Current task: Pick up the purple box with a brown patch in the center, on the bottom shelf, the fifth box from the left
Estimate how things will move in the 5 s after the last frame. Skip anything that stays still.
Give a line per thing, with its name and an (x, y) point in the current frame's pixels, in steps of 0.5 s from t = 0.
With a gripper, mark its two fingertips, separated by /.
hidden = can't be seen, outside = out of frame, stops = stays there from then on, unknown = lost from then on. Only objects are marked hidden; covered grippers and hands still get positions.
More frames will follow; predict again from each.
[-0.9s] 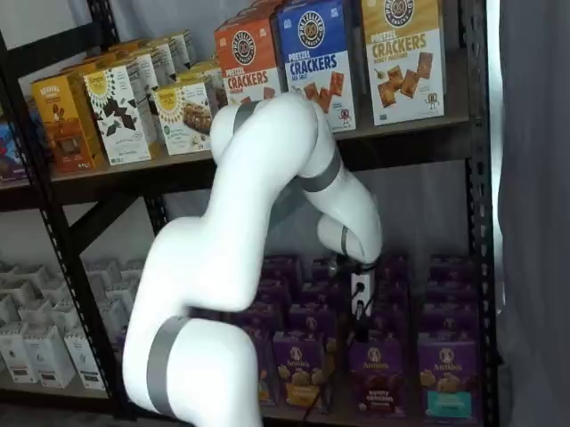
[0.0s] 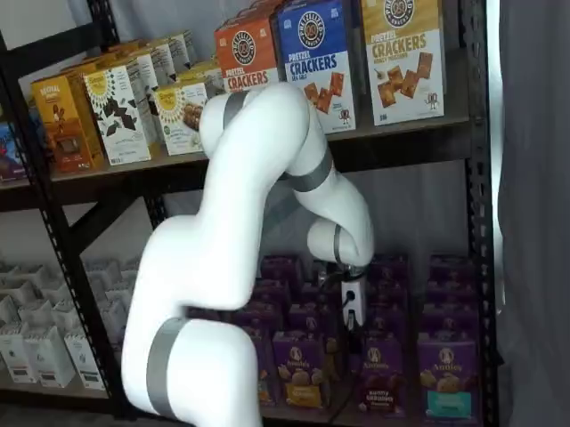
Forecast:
purple Annie's Bunny Grahams box with brown patch: (378, 375) (378, 375) (378, 375) (378, 375) (378, 375) (378, 375) (377, 375) (376, 377) (373, 379) (370, 378) (364, 378)
gripper: (354, 348)/(359, 320) (358, 346)/(362, 318) (362, 346)/(366, 320) (365, 348)/(369, 323) (368, 356)/(372, 331) (371, 363)/(374, 343) (371, 361)/(373, 346) (370, 360)/(372, 350) (369, 360)/(370, 350) (366, 359)/(367, 349) (359, 359)/(361, 349)

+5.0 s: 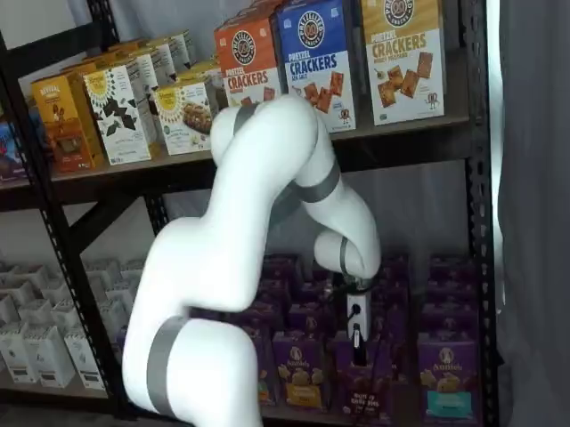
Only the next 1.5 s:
purple Annie's Bunny Grahams box with brown patch: (364, 378) (354, 379) (343, 379) (330, 379)
gripper: (359, 359)/(361, 349) (353, 361)/(355, 350) (339, 362)/(341, 350) (321, 359)/(324, 346)

